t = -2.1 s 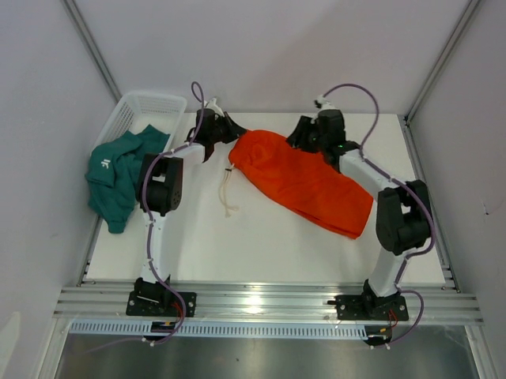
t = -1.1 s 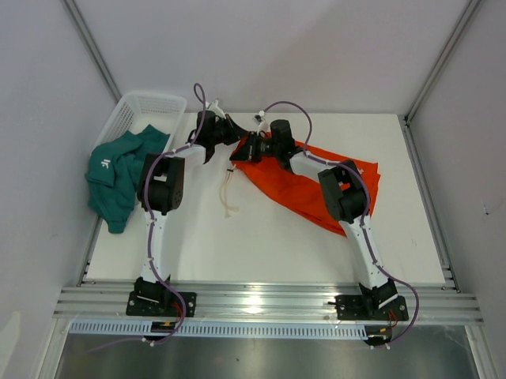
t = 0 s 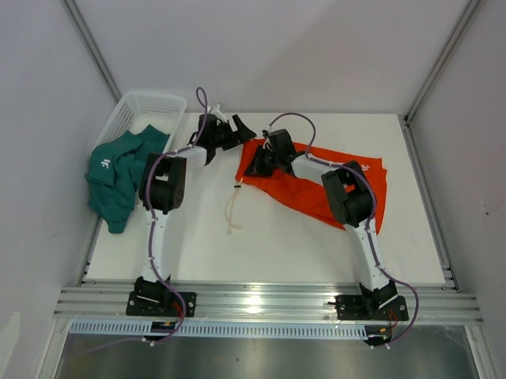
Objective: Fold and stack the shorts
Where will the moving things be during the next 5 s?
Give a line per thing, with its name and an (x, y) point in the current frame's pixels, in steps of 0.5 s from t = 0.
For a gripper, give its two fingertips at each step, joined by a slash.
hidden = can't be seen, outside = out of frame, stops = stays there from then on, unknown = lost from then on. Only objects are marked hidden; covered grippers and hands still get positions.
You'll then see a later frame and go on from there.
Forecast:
orange shorts: (318, 181) (316, 185) (312, 190) (308, 194) (308, 194) (314, 193) (315, 193) (316, 193) (317, 192) (320, 192) (322, 191)
robot's left gripper: (241, 142)/(256, 135) (220, 157)/(236, 149) (201, 194)/(218, 185) (186, 198)/(205, 187) (186, 200)/(205, 190) (185, 203)/(204, 192) (183, 206)/(202, 194) (182, 205)/(202, 194) (181, 207)/(201, 196) (189, 209)/(207, 198) (219, 208)/(236, 199)
robot's right gripper: (245, 175)/(245, 175) (240, 210)/(240, 210) (245, 212)/(251, 211) (242, 214)/(243, 213) (247, 213)/(247, 213) (233, 216)/(247, 209) (244, 219)/(257, 210) (233, 215)/(250, 204) (240, 216)/(249, 210) (249, 211)/(251, 210) (250, 214)/(252, 213)

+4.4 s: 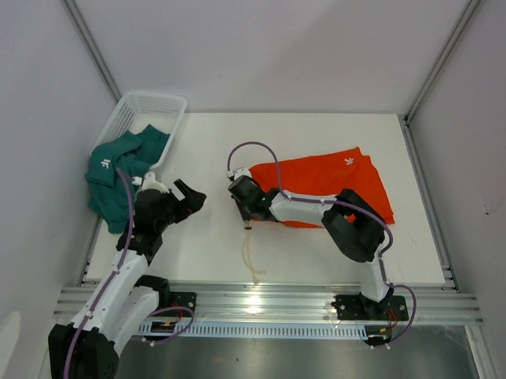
orange shorts: (319, 192) (322, 191) (322, 191) (322, 192) (323, 192) (323, 192) (323, 193) (321, 193) (314, 193) (288, 196) (269, 196)
robot's left gripper: (184, 207)/(204, 196) (212, 211)/(229, 202) (231, 197)/(246, 188) (239, 184)/(254, 175) (245, 181)/(257, 173) (246, 186)/(256, 179) (251, 189)/(251, 189) (250, 187)/(250, 187) (246, 181)/(246, 181) (228, 185)/(228, 185) (209, 175)/(209, 175)
robot's right gripper: (246, 212)/(249, 211) (249, 212)/(251, 211) (250, 215)/(252, 214) (251, 217)/(253, 216) (251, 217)/(253, 217) (252, 217)/(254, 216) (248, 217)/(258, 215) (261, 209)/(273, 206) (264, 213)/(265, 212) (281, 200)/(282, 200) (268, 217)/(268, 217)

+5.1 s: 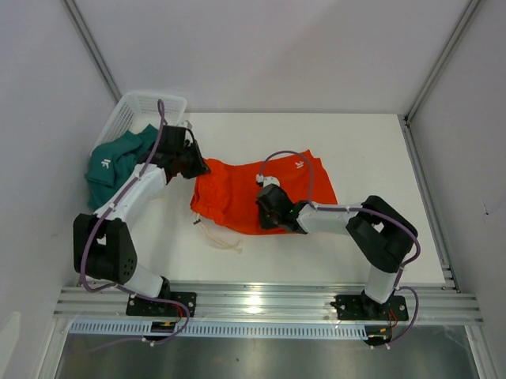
orange shorts: (265, 196) (249, 212) (245, 210) (247, 209) (256, 210) (264, 211) (268, 213) (258, 215) (224, 221) (213, 222) (214, 224)
robot's left gripper: (209, 171)/(209, 171) (203, 171)/(203, 171) (203, 164)/(203, 164) (213, 159)/(213, 159) (233, 161)/(233, 161) (252, 167)/(252, 167) (266, 178)/(266, 178) (259, 179)/(259, 179) (214, 183)/(214, 183) (214, 184)/(214, 184) (218, 190)/(227, 188)
robot's right gripper: (261, 222)/(261, 222) (231, 236)/(231, 236) (232, 219)/(232, 219) (286, 203)/(286, 203) (298, 210)/(298, 210) (301, 212)/(301, 212) (300, 212)/(300, 212) (288, 212)/(288, 212) (247, 216)/(247, 216) (239, 217)/(239, 217) (253, 210)/(255, 211)

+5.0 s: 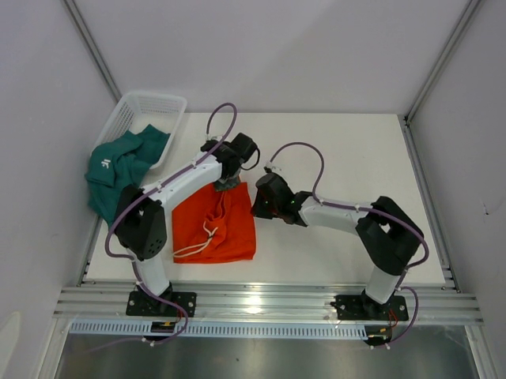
orange shorts: (214, 223) (214, 224) (214, 222) (214, 221) (214, 220) (215, 220) (214, 221) (210, 222) (203, 221) (198, 222) (197, 222)
robot's left gripper: (220, 189)/(223, 189) (222, 190)/(249, 184) (214, 191)/(238, 186) (214, 187)/(236, 182) (222, 191)/(233, 189) (226, 189)/(226, 189) (224, 188)/(224, 188) (221, 191)/(221, 191) (213, 188)/(223, 186) (201, 193)/(221, 187) (196, 200)/(214, 193)
robot's right gripper: (252, 211)/(254, 211) (269, 213)/(275, 214) (254, 205)/(263, 207) (246, 203)/(251, 205) (248, 201)/(254, 202) (255, 201)/(265, 203) (251, 206)/(260, 209) (247, 203)/(247, 203) (236, 195)/(236, 195) (233, 199)/(233, 199) (232, 199)/(232, 199)

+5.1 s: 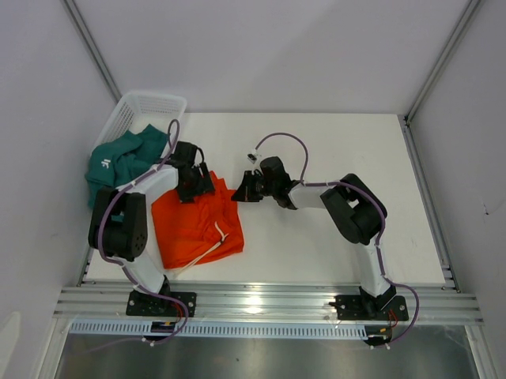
robot's left gripper: (195, 201)/(213, 194) (200, 197)/(209, 194) (206, 195)/(206, 195) (202, 187)/(202, 187) (202, 195)/(202, 195) (206, 190)/(206, 190) (210, 199)/(210, 199) (212, 191)/(215, 190) (206, 173)/(218, 168) (225, 180)/(225, 180) (230, 190)/(230, 190)
robot's right gripper: (232, 199)/(232, 199) (232, 199)/(232, 199) (233, 199)/(233, 199) (232, 200)/(232, 200) (215, 192)/(215, 192) (216, 199)/(220, 198) (225, 191)/(235, 192) (229, 188)/(235, 188) (222, 197)/(224, 197) (222, 220)/(222, 220) (227, 227)/(227, 227)

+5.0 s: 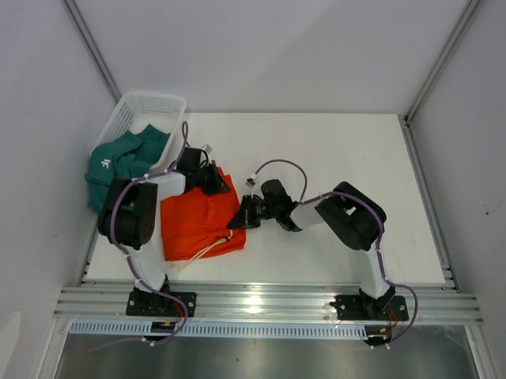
orange shorts: (202, 216) (202, 216) (205, 214) (206, 214) (206, 214) (206, 213) (221, 210) (274, 210) (298, 208) stops
robot's left gripper: (230, 190)/(230, 190) (232, 185)/(232, 185) (207, 157)/(224, 150) (187, 167)/(204, 159) (174, 181)/(193, 172) (156, 193)/(177, 186) (150, 197)/(172, 190) (152, 198)/(174, 191) stops
robot's right gripper: (227, 227)/(227, 227) (228, 225)/(228, 225) (224, 221)/(234, 221) (210, 239)/(234, 246) (208, 233)/(228, 249) (206, 231)/(221, 247) (238, 231)/(238, 231) (314, 201)/(337, 213) (280, 196)/(307, 199) (252, 204)/(276, 204) (254, 204)/(275, 204)

